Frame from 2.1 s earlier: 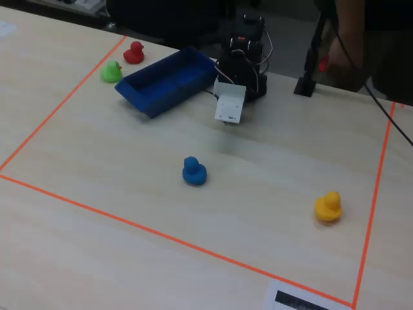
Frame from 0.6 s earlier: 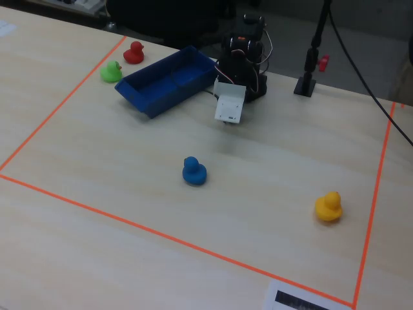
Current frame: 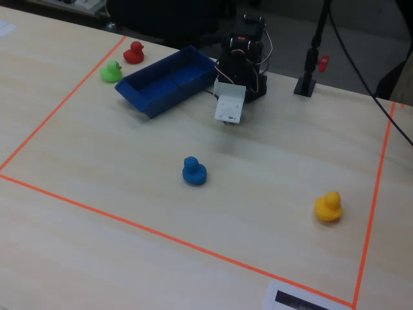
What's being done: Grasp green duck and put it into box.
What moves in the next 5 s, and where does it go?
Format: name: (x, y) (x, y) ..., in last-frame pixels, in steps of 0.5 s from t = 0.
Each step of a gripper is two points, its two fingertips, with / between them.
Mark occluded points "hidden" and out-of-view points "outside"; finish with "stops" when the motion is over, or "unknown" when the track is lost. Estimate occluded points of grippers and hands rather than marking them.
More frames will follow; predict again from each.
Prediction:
green rubber duck: (111, 72) (111, 72) (111, 72) (111, 72) (111, 72) (111, 72) (111, 72) (111, 72) (111, 72) (111, 70) (108, 59)
gripper: (228, 123)/(228, 123) (228, 123)/(228, 123) (210, 114)/(211, 114) (94, 54)/(95, 60) (104, 14)/(93, 21) (125, 49)/(115, 62) (114, 63)/(106, 77) (115, 67)/(107, 80) (114, 67)/(105, 81) (114, 69)/(109, 77) (107, 64)/(105, 67)

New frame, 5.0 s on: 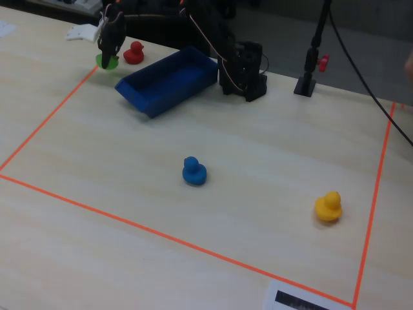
green rubber duck: (108, 59) (126, 46) (167, 61) (159, 74) (157, 79) stops
gripper: (107, 64)/(105, 67) (123, 51)/(123, 54) (166, 65)/(166, 68) (158, 76)/(158, 81) (154, 73)/(154, 84) (187, 106)/(187, 106) (225, 124)/(225, 124) stops

